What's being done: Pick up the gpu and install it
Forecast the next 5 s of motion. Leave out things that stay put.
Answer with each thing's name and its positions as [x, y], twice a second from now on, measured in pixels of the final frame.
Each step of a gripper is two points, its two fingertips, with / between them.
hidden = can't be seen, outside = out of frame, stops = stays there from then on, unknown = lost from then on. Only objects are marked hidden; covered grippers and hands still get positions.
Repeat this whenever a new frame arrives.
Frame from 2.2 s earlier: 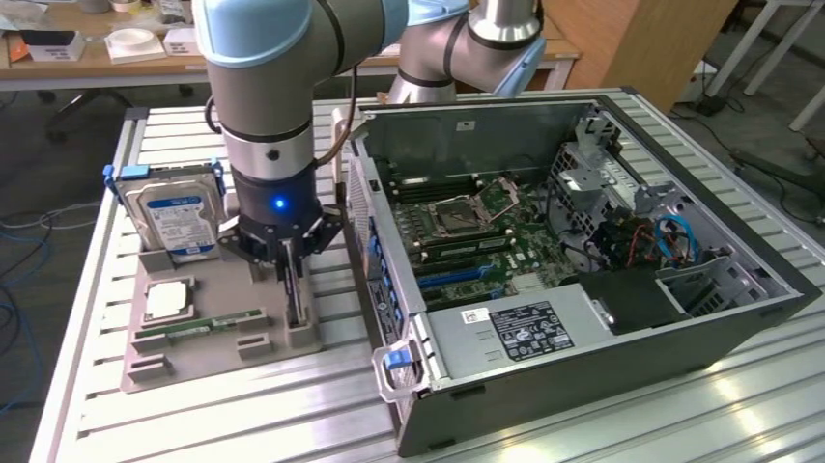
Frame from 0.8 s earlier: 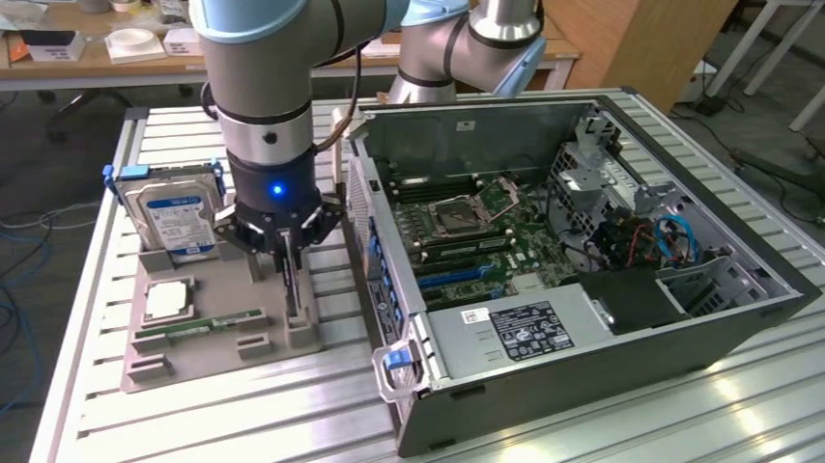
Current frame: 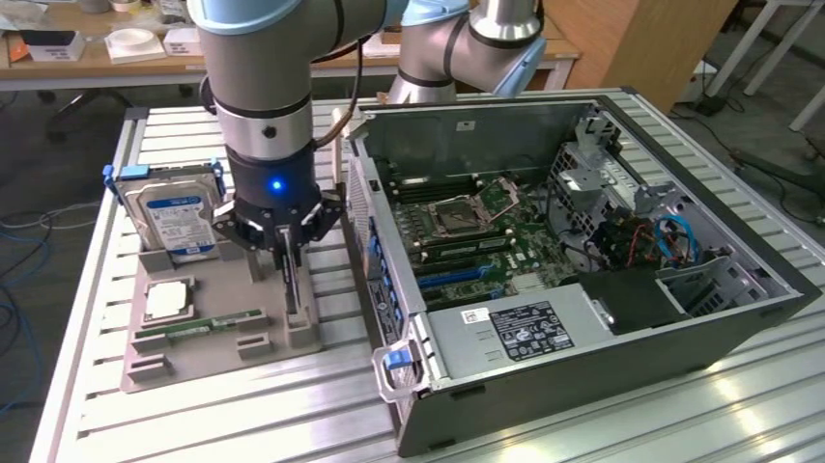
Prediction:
slim graphics card: [287, 261] [287, 259] [287, 257] [287, 255] [286, 253] [286, 251] [286, 248] [285, 246] [285, 244] stops
gripper: [295, 265]/[280, 267] [295, 263]/[280, 266] [295, 262]/[280, 264] [294, 260]/[279, 262] [294, 258]/[279, 260] [294, 256]/[279, 259] [293, 254]/[278, 256] [293, 251]/[278, 253] [293, 249]/[278, 252] stops

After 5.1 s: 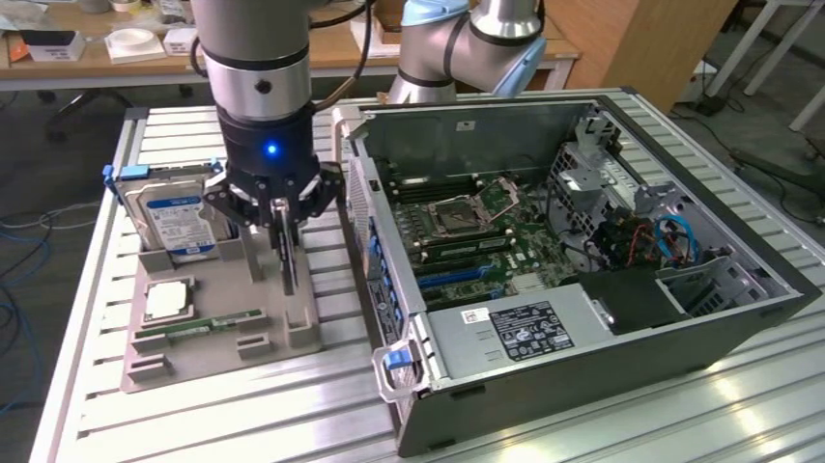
slim graphics card: [284, 237] [284, 234] [283, 232] [283, 229] [283, 226] [282, 223] [282, 220] [281, 217] [280, 214] [280, 211] [280, 207]
gripper: [292, 244]/[277, 247] [292, 242]/[277, 244] [292, 240]/[276, 242] [291, 237]/[275, 239] [291, 234]/[275, 237] [291, 231]/[274, 234] [290, 229]/[274, 231] [290, 226]/[273, 229] [289, 223]/[273, 226] stops

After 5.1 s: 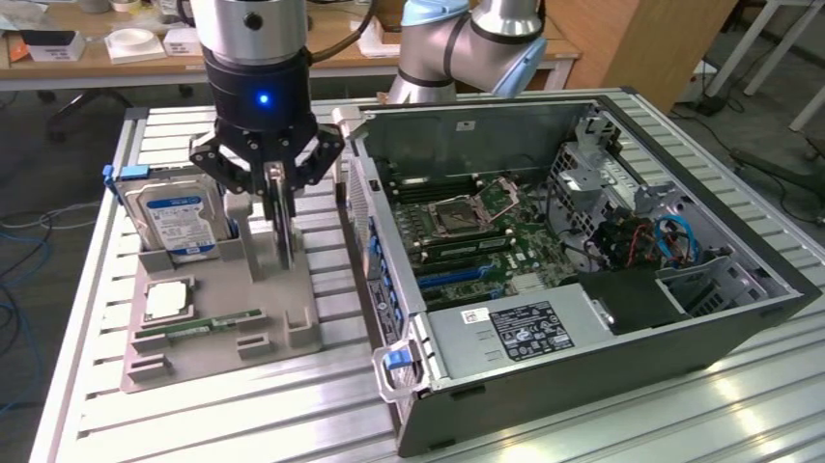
slim graphics card: [280, 206] [278, 201] [277, 197] [277, 192] [276, 188] [276, 183] [275, 178] [274, 174] [273, 168] [272, 162] [271, 157]
gripper: [288, 216]/[272, 219] [288, 213]/[271, 215] [287, 208]/[270, 210] [287, 205]/[269, 207] [286, 201]/[269, 203] [286, 197]/[268, 199] [285, 193]/[267, 195] [284, 189]/[267, 191] [284, 185]/[266, 187] [283, 177]/[264, 179] [282, 173]/[264, 175]

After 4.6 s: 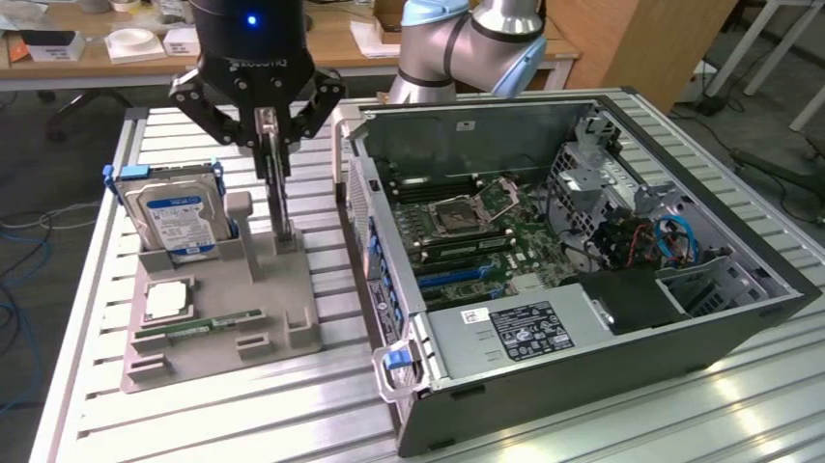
slim graphics card: [272, 161] [271, 156] [270, 151] [269, 146] [268, 140] [267, 135] [267, 133] [269, 132] [274, 132] [278, 132] [282, 131]
gripper: [282, 176]/[264, 178] [282, 171]/[263, 173] [281, 167]/[262, 168] [280, 162]/[261, 164] [280, 157]/[261, 159] [279, 151]/[259, 153] [279, 150]/[259, 152] [279, 150]/[260, 152] [284, 150]/[264, 151] [288, 149]/[269, 151] [292, 149]/[273, 150]

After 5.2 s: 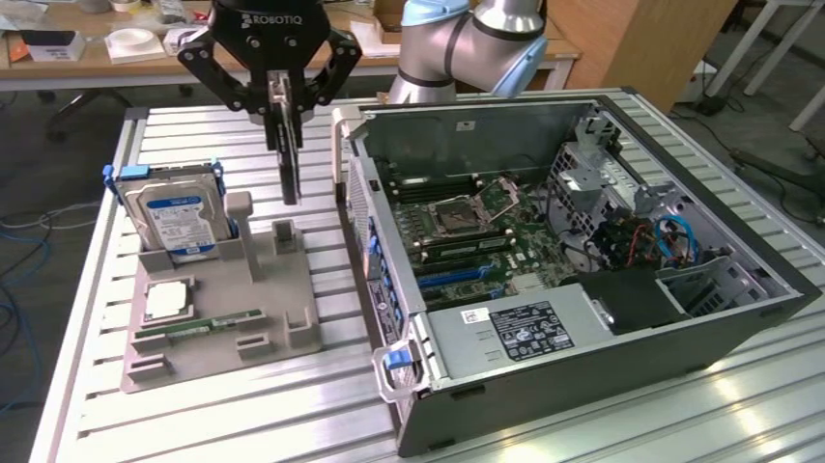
slim graphics card: [284, 131] [290, 131] [297, 131] [304, 131] [309, 131] [314, 131] [318, 130] [322, 130] [326, 130] stops
gripper: [294, 149]/[275, 150] [299, 148]/[280, 150] [303, 148]/[285, 149] [311, 147]/[292, 149] [317, 146]/[298, 148] [322, 146]/[304, 148] [326, 146]/[308, 147] [329, 146]/[310, 147] [333, 145]/[314, 146] [336, 145]/[318, 146] [340, 145]/[322, 145]

